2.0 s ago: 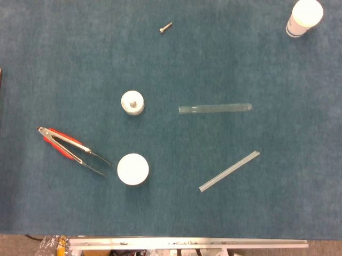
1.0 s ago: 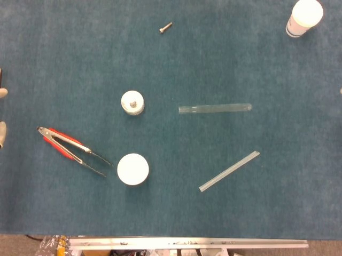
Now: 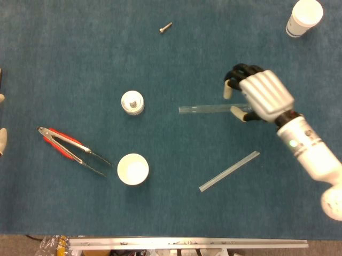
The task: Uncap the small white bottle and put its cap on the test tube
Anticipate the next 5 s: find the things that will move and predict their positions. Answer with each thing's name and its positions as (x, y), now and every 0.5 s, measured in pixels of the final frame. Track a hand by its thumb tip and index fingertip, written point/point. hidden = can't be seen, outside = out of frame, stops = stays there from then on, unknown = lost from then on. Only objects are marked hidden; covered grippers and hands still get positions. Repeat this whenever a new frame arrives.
clear glass test tube: (215, 108) (215, 108) (215, 108) (215, 109) (214, 111) (213, 110) (221, 95) (244, 75) (267, 65) (279, 65) (285, 66)
left robot hand: (4, 130)/(3, 98) (6, 130)/(5, 99) (11, 132)/(11, 101) (13, 134)/(13, 103) (12, 134)/(12, 103) (13, 134)/(13, 103) (26, 127)/(29, 97) (62, 120)/(73, 95) (99, 112)/(111, 96) (114, 104)/(122, 91) (122, 100)/(129, 89)
right robot hand: (232, 108)/(227, 97) (212, 113)/(205, 103) (216, 111)/(210, 103) (216, 113)/(210, 105) (213, 115)/(207, 107) (211, 114)/(206, 107) (218, 100)/(213, 92) (242, 81)/(239, 71) (268, 72)/(265, 60) (279, 71)/(277, 60) (284, 72)/(282, 62)

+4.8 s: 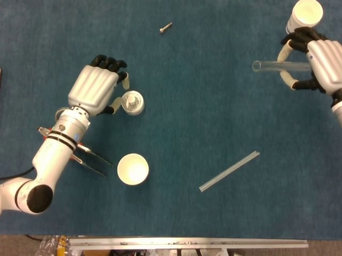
clear glass test tube: (283, 66) (288, 67) (292, 68) (294, 68) (296, 68) (295, 67) (296, 67) (296, 67) (294, 69) (279, 74) (243, 82)
small white stopper cap: (131, 100) (131, 100) (131, 100) (131, 100) (131, 100) (131, 100) (131, 100) (131, 100) (131, 98) (125, 90) (112, 75)
left robot hand: (120, 99)/(127, 87) (126, 102)/(132, 91) (131, 104)/(137, 95) (133, 105)/(137, 95) (133, 105)/(137, 96) (131, 104)/(136, 95) (131, 104)/(136, 95) (131, 104)/(134, 95) (131, 101)/(134, 92) (125, 95)/(128, 85) (112, 81)/(115, 70)
right robot hand: (282, 72)/(279, 61) (287, 73)/(285, 62) (292, 74)/(290, 63) (294, 74)/(292, 63) (295, 73)/(293, 63) (295, 73)/(293, 62) (296, 72)/(294, 61) (296, 72)/(294, 62) (293, 75)/(291, 64) (279, 80)/(277, 69) (244, 88)/(241, 76)

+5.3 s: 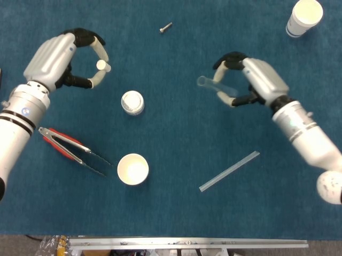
clear glass test tube: (217, 87) (192, 90) (184, 87) (174, 85) (162, 83) (154, 83) (152, 83) (150, 83) stops
small white stopper cap: (103, 66) (102, 62) (111, 67) (119, 68) (125, 69) (129, 70) (131, 71) (131, 71) (131, 72) (133, 73) (134, 73)
left robot hand: (103, 71)/(106, 60) (102, 68)/(105, 56) (111, 72)/(114, 60) (119, 73)/(122, 61) (125, 74)/(128, 63) (129, 75)/(131, 64) (131, 76)/(134, 65) (132, 77)/(135, 66) (132, 77)/(134, 66) (133, 77)/(135, 67) (134, 78)/(136, 68)
right robot hand: (219, 93)/(215, 82) (193, 96)/(190, 85) (185, 93)/(183, 82) (176, 93)/(173, 81) (164, 91)/(162, 80) (157, 91)/(155, 80) (155, 91)/(152, 80) (153, 91)/(151, 81) stops

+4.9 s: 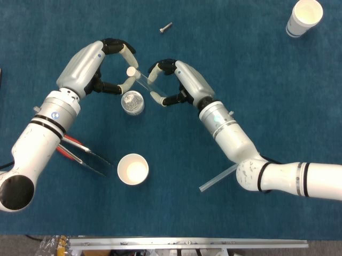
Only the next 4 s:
clear glass test tube: (149, 85) (150, 84) (153, 86) (164, 91) (183, 106) (192, 115) (197, 120) (199, 116) (199, 116)
small white stopper cap: (134, 73) (135, 75) (133, 80) (136, 93) (156, 116) (165, 127) (167, 137) stops
left robot hand: (134, 78)/(136, 67) (135, 80)/(137, 69) (131, 82)/(136, 65) (118, 85)/(126, 54) (96, 80)/(104, 48) (88, 76)/(95, 44) (85, 75)/(92, 42) (71, 76)/(77, 42) (43, 79)/(46, 44)
right robot hand: (152, 93)/(149, 83) (151, 91)/(149, 81) (155, 92)/(152, 82) (168, 96)/(165, 87) (191, 108)/(188, 100) (198, 117)/(194, 110) (200, 122)/(192, 110) (221, 108)/(205, 79) (269, 85)/(259, 53)

